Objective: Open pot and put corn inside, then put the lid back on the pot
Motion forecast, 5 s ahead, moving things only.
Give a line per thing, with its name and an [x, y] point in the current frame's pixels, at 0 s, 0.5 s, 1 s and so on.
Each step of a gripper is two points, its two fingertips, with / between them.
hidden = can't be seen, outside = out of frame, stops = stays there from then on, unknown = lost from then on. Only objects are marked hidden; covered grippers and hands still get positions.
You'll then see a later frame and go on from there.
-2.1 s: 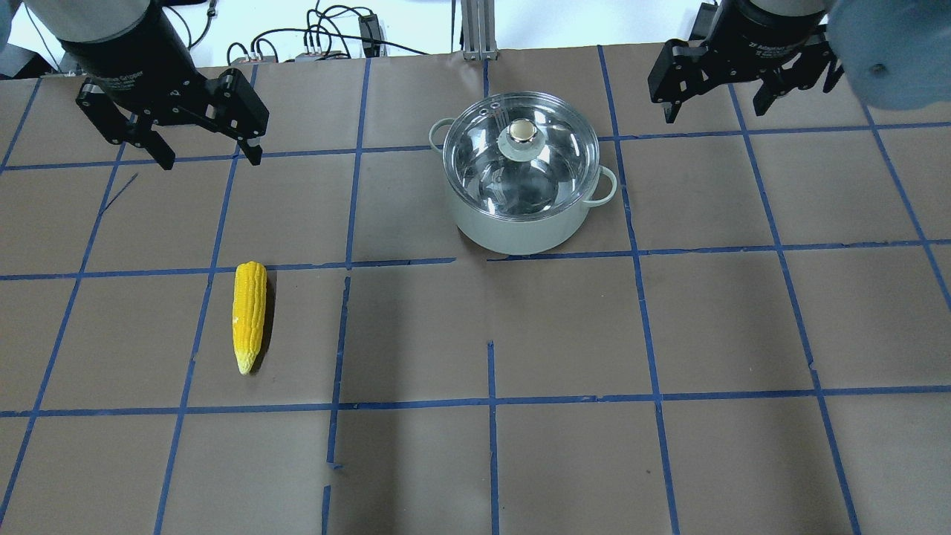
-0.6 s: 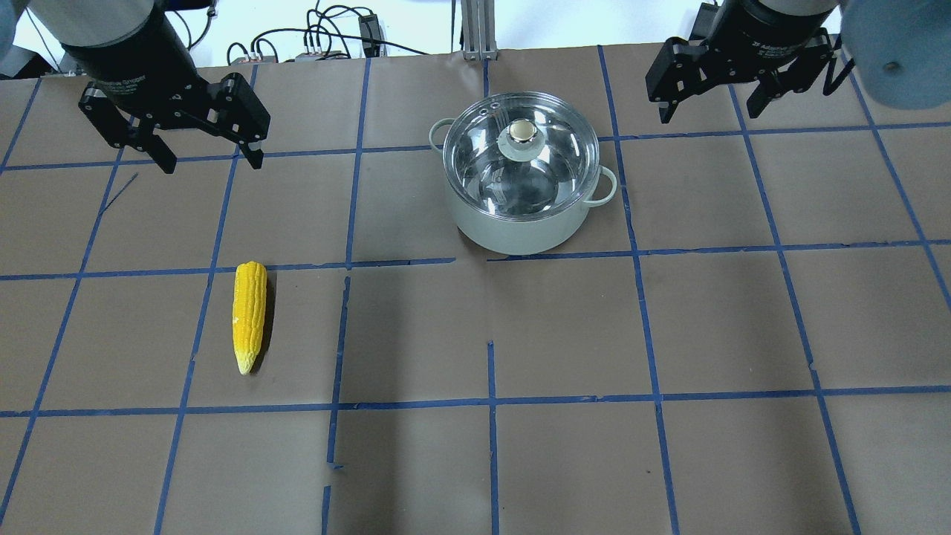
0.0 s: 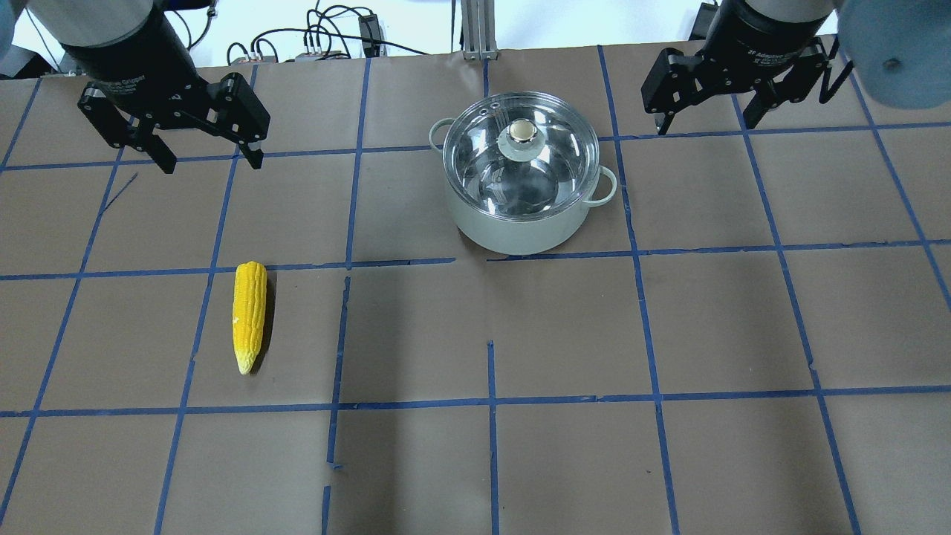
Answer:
glass pot lid: [522, 153] [522, 153] [522, 153] [522, 153] [522, 153] [522, 153] [521, 153] [523, 151] [538, 140] [599, 113] [660, 86]
robot's left gripper: [176, 167]/[256, 162] [176, 167]/[256, 162] [175, 167]/[256, 163] [176, 167]/[256, 163] [177, 167]/[257, 163] [176, 167]/[257, 163] [176, 167]/[256, 163] [176, 167]/[256, 163] [172, 171]/[253, 167] [173, 211]/[243, 207] [201, 277]/[257, 273]
robot's right gripper: [662, 129]/[743, 123] [662, 130]/[742, 125] [605, 121]/[681, 116] [525, 109]/[592, 102] [495, 126]/[554, 117] [495, 137]/[552, 129] [497, 141]/[548, 133] [505, 137]/[536, 132] [525, 121]/[556, 115] [618, 62]/[653, 54] [704, 29]/[741, 23]

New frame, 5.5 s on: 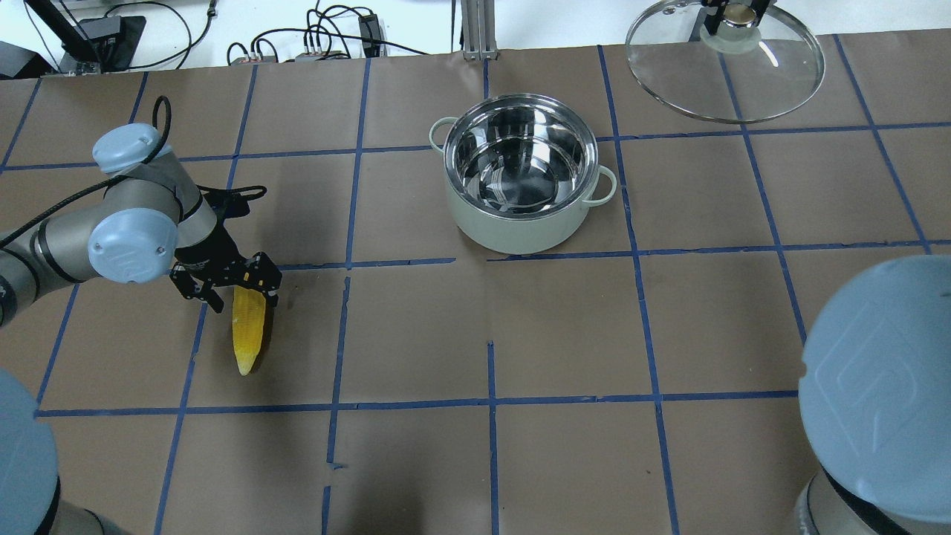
glass pot lid: [725, 56] [724, 58] [721, 56] [727, 48] [730, 45] [727, 46] [721, 48] [701, 52] [617, 72] [539, 107] [525, 111]
yellow corn cob: [250, 315] [250, 314] [253, 285] [347, 216] [448, 165] [486, 157] [503, 163] [518, 168] stops
robot's left gripper: [222, 307]/[272, 301] [240, 308]/[266, 306] [247, 276]/[270, 275] [334, 203]/[358, 199] [443, 140]/[461, 135] [488, 142]/[504, 138] [472, 139]/[515, 129] [421, 135]/[476, 124] [284, 188]/[346, 184] [183, 200]/[262, 200] [193, 172]/[273, 173]
robot's right gripper: [712, 29]/[749, 23] [711, 32]/[748, 26] [708, 30]/[745, 25] [714, 21]/[751, 15] [720, 16]/[757, 11] [717, 18]/[754, 13] [714, 21]/[750, 16] [697, 23]/[734, 17] [595, 48]/[632, 44] [518, 86]/[552, 82] [510, 88]/[542, 85]

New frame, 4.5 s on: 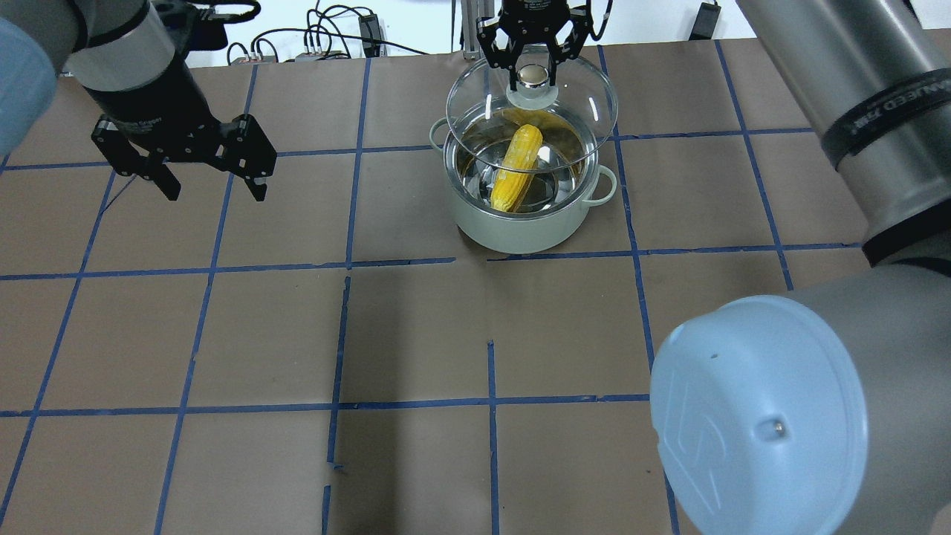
glass pot lid: [532, 110] [525, 112] [527, 126] [526, 130] [525, 133] [525, 137] [525, 141] [524, 144] stops
robot's left gripper: [181, 196]/[261, 195] [195, 172]/[275, 173] stops
robot's right gripper: [517, 86]/[551, 83] [510, 89]/[542, 86] [515, 109]/[546, 106] [512, 111]/[543, 108] [512, 117]/[543, 114] [512, 117]/[543, 114] [512, 123]/[543, 120] stops

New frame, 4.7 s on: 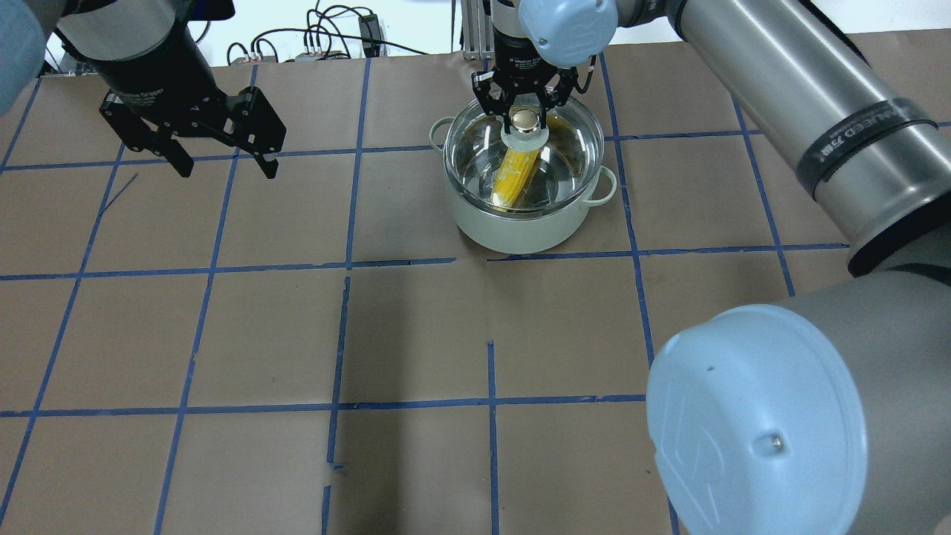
robot's right gripper: [511, 130]/[542, 126] [512, 132]/[543, 128] [512, 136]/[543, 133] [512, 136]/[543, 133] [509, 138]/[540, 134] [503, 135]/[541, 131] [505, 102]/[562, 98] [548, 57]/[609, 49] [614, 53]/[676, 41] [646, 84]/[718, 78] [663, 133]/[741, 125]

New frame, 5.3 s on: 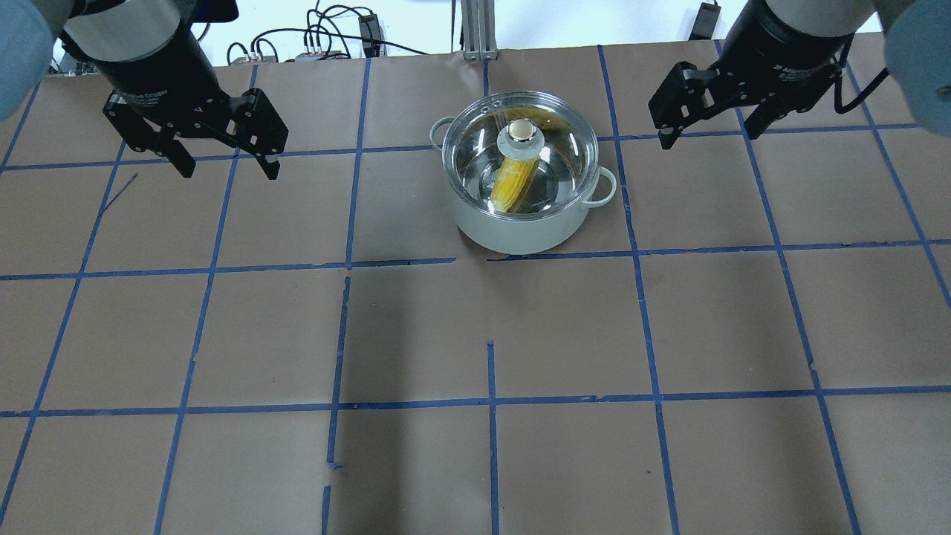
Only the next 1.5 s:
robot's left gripper: [194, 171]/[272, 172] [194, 171]/[272, 172] [197, 160]/[274, 165] [197, 153]/[274, 153]
robot's right gripper: [665, 142]/[744, 133] [667, 153]/[745, 144] [675, 159]/[754, 148] [675, 160]/[753, 149]

